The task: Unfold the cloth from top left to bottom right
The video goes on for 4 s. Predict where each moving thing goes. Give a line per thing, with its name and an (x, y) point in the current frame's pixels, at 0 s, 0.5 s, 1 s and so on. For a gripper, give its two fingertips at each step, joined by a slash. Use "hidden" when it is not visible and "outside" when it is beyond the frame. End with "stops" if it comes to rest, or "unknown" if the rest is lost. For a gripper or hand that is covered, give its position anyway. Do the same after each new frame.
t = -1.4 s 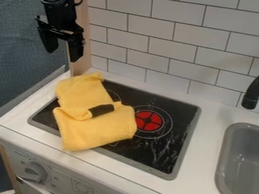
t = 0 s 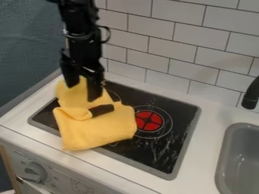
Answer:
yellow cloth: (91, 114) (91, 114) (91, 114) (90, 113) (91, 113) (95, 115) (97, 117) (97, 122) (98, 124)
black robot gripper: (72, 87)/(92, 101) (80, 92)/(99, 109) (85, 100)/(99, 113) (89, 109)/(97, 115) (96, 115)/(100, 117) (109, 117)/(113, 119) (118, 131)/(122, 134) (119, 162)/(123, 165) (120, 173)/(124, 175)

